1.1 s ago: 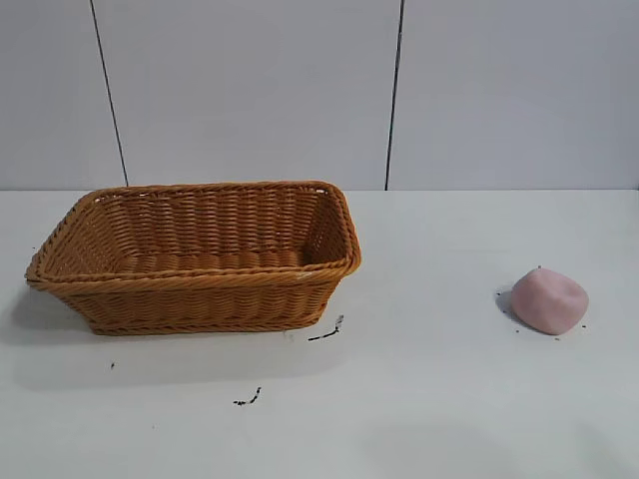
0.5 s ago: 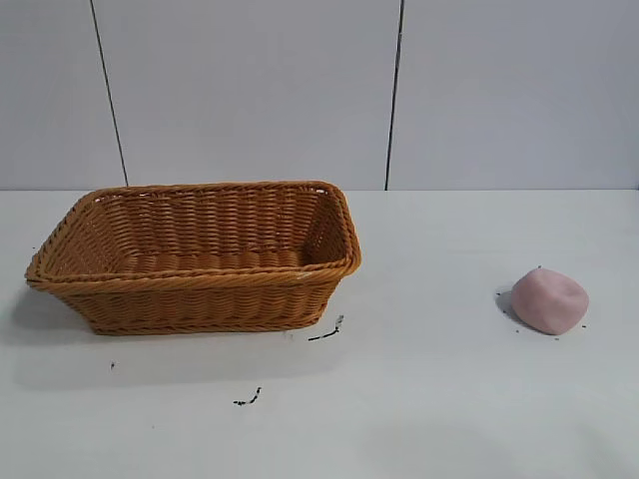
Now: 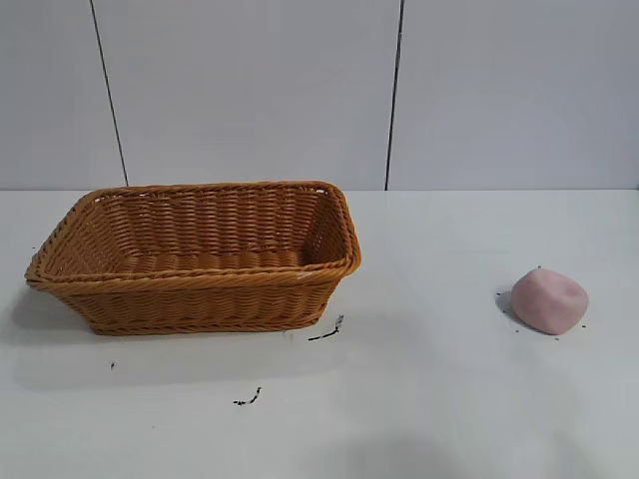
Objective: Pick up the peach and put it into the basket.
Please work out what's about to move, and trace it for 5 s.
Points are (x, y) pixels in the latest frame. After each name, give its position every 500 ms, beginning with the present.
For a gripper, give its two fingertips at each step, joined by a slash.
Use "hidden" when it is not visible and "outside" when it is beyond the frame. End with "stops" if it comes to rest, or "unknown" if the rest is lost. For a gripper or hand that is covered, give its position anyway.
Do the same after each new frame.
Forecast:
pink peach: (549, 300) (549, 300) (549, 300) (549, 300) (555, 293) (557, 148) (410, 76) (323, 168) (255, 257) stops
black robot gripper: outside (621, 186)/(637, 184) (538, 260)/(634, 257) (510, 302)/(604, 299) (544, 296)/(575, 285) (548, 153)/(573, 140) (401, 81)/(424, 67) (303, 169)/(348, 150) (240, 243)/(305, 220) (327, 169)/(399, 155) (399, 108)/(477, 101)

